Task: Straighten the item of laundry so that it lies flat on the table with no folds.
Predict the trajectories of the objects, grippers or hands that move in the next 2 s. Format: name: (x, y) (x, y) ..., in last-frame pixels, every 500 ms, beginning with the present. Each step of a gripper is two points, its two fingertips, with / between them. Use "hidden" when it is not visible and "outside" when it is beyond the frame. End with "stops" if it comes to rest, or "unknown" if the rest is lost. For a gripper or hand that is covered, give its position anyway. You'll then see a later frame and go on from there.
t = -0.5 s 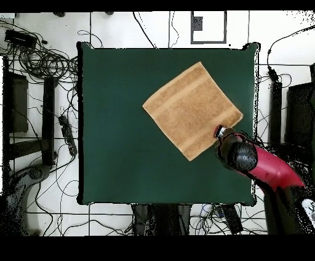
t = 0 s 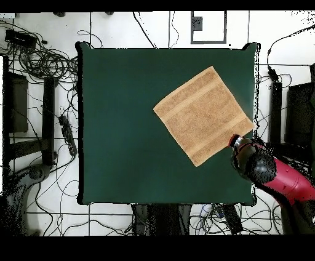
gripper: (238, 137)/(246, 142) (232, 136)/(241, 140) (231, 133)/(240, 137) (233, 129)/(243, 133) (233, 128)/(243, 133)

